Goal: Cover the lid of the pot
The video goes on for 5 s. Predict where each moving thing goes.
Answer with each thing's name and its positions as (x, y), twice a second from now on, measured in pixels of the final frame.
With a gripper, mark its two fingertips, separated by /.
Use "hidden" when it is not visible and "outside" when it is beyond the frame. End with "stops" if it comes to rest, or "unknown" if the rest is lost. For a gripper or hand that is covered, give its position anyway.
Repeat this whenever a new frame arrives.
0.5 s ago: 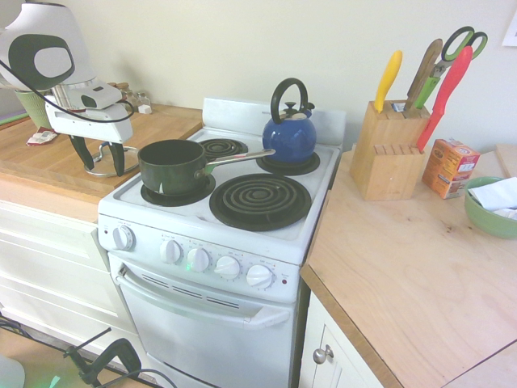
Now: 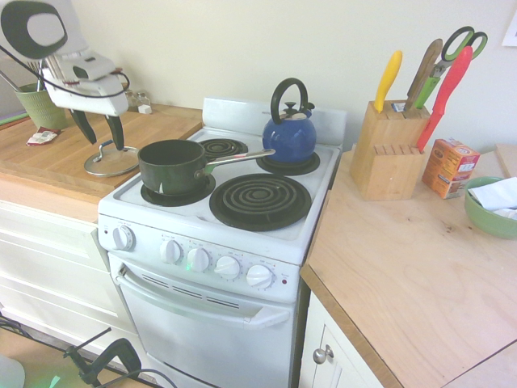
glass pot lid: (113, 160) (113, 160) (113, 160) (113, 160) (113, 160) (114, 160) (115, 160) (118, 156) (126, 129) (146, 124) (163, 134)
gripper: (120, 143)/(96, 139) (119, 130)/(104, 122) (105, 144)/(96, 137) (113, 153)/(104, 145) (114, 155)/(106, 146) (115, 152)/(110, 147) (117, 150)/(116, 148) (119, 148)/(119, 147) (118, 116)/(118, 116) (152, 100)/(152, 100) (170, 130)/(170, 130)

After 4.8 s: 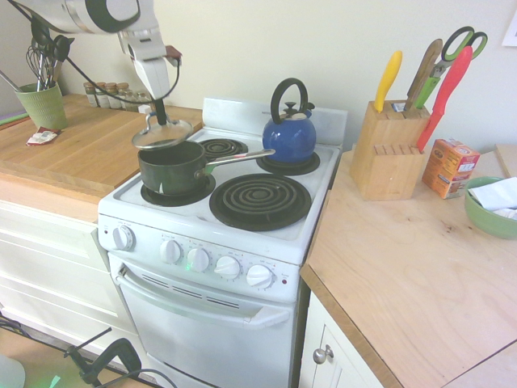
glass pot lid: (162, 133) (165, 135) (168, 137) (171, 139) (174, 141) (178, 143) (173, 142) (168, 144) (170, 142) (174, 140) (172, 144)
gripper: (165, 124)/(165, 124) (166, 135)/(166, 135) (166, 123)/(166, 123) (175, 129)/(175, 129) (178, 130)/(178, 130) (177, 128)/(177, 128) (174, 127)/(174, 127) (167, 128)/(167, 128) (172, 126)/(172, 126) (174, 125)/(174, 125) (168, 131)/(168, 131)

